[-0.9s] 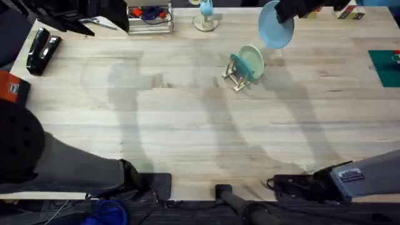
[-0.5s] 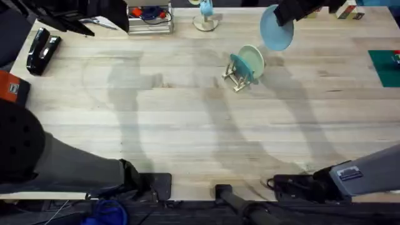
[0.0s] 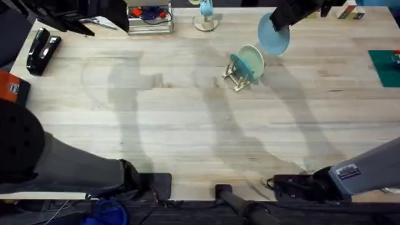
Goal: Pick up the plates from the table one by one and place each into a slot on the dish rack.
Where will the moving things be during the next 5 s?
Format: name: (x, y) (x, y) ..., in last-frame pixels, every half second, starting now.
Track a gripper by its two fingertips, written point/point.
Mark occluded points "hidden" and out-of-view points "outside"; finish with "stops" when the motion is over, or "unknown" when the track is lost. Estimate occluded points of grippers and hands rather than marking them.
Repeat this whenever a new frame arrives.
light blue plate: (274, 34) (270, 37) (266, 41) (262, 46) (258, 52) (258, 53) (256, 58) stops
right gripper: (275, 29)/(278, 27) (272, 33)/(275, 31) (267, 36)/(270, 34) (263, 40)/(266, 39) (260, 46)/(263, 45) (259, 47)/(262, 46) (259, 48)/(262, 46) (247, 53)/(268, 44) (246, 50)/(267, 41) (254, 41)/(276, 30) (281, 32)/(301, 19)

